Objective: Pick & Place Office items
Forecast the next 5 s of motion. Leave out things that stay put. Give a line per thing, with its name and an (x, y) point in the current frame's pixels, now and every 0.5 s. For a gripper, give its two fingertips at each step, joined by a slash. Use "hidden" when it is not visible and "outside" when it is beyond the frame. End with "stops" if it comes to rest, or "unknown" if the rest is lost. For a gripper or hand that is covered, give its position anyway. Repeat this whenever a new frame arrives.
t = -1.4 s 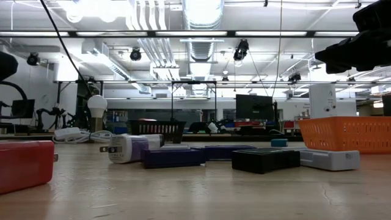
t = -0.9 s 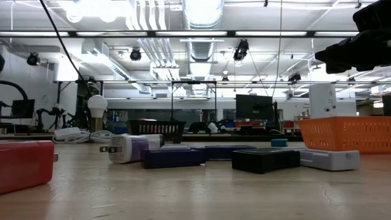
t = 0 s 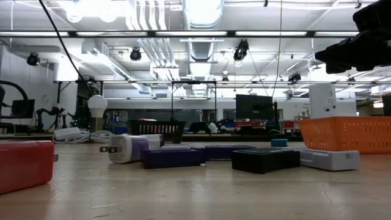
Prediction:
teal charger: hidden hidden hidden (42, 26) (114, 48) (140, 64) (145, 94) (143, 103) (139, 113) (134, 124) (134, 124)
robot's left gripper: outside outside outside (57, 32)/(31, 21) (119, 48)/(118, 43) (143, 67)/(145, 59) (147, 93)/(151, 91) (143, 105)/(148, 103) (142, 113)/(146, 111) (138, 129)/(143, 129) (139, 128)/(145, 126)

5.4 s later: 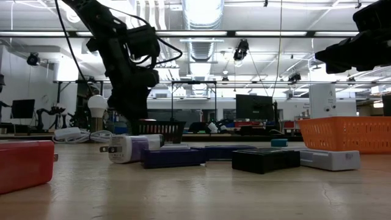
pink charger: hidden hidden hidden hidden hidden hidden hidden hidden (148, 97) (154, 103) (160, 111)
robot's left gripper: (139, 127)/(146, 125) (143, 101)/(154, 94) (125, 95)/(144, 82) (100, 120)/(132, 104) (104, 126)/(139, 112) (105, 144)/(141, 133) (105, 152)/(138, 144) (113, 151)/(132, 146) (137, 111)/(153, 105) (152, 97)/(164, 93) (158, 113)/(169, 110)

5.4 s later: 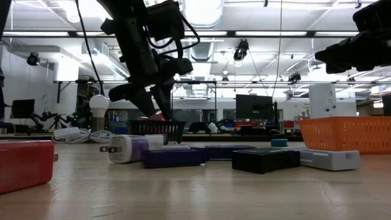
purple and white charger: (128, 149) (128, 149) (128, 149) (128, 149) (128, 149) (128, 149) (128, 149) (125, 149) (127, 134) (134, 109) (142, 88)
robot's left gripper: (157, 122)/(168, 119) (159, 122)/(169, 118) (157, 122)/(173, 117) (165, 98)/(180, 90) (155, 68)/(172, 53) (126, 118)/(151, 105) (119, 142)/(143, 132) (117, 159)/(142, 153) (118, 158)/(137, 154) (121, 155)/(136, 152) (153, 85)/(165, 81)

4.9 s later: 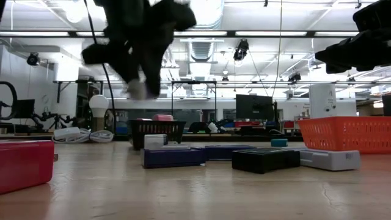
purple and white charger: (140, 90) (150, 78) (154, 102) (154, 116) (153, 121) hidden hidden hidden hidden hidden hidden
robot's left gripper: (143, 99)/(156, 95) (152, 82)/(163, 81) (157, 103)/(167, 103) (155, 122)/(164, 121) (153, 126)/(162, 125) (152, 126)/(166, 125) (159, 109)/(173, 106) (168, 86)/(175, 84) (168, 84)/(172, 77) (162, 119)/(164, 114) (155, 140)/(158, 136)

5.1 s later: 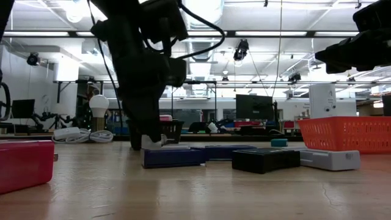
white and gray charger: (154, 144) (154, 144) (153, 144) (154, 143) (167, 123) (158, 108) (150, 92) (144, 95) (139, 109) (136, 118) (137, 118)
robot's left gripper: (154, 143)/(156, 140) (154, 144)/(157, 141) (147, 151)/(149, 149) (149, 150)/(151, 149) (161, 131)/(165, 128) (162, 102)/(168, 102) (154, 83)/(160, 81) (138, 110)/(144, 108) (132, 119)/(139, 117) (131, 120)/(141, 117) (132, 119)/(142, 115)

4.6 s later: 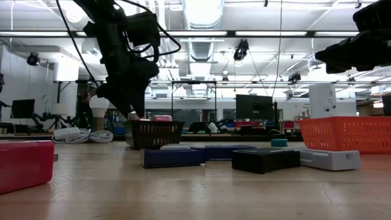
robot's left gripper: (131, 120)/(142, 117) (134, 116)/(145, 111) (136, 95)/(150, 85) (112, 78)/(125, 60) (93, 69)/(118, 38) outside/(53, 58) outside outside/(22, 131) outside/(28, 132) outside/(13, 160) outside/(7, 183)

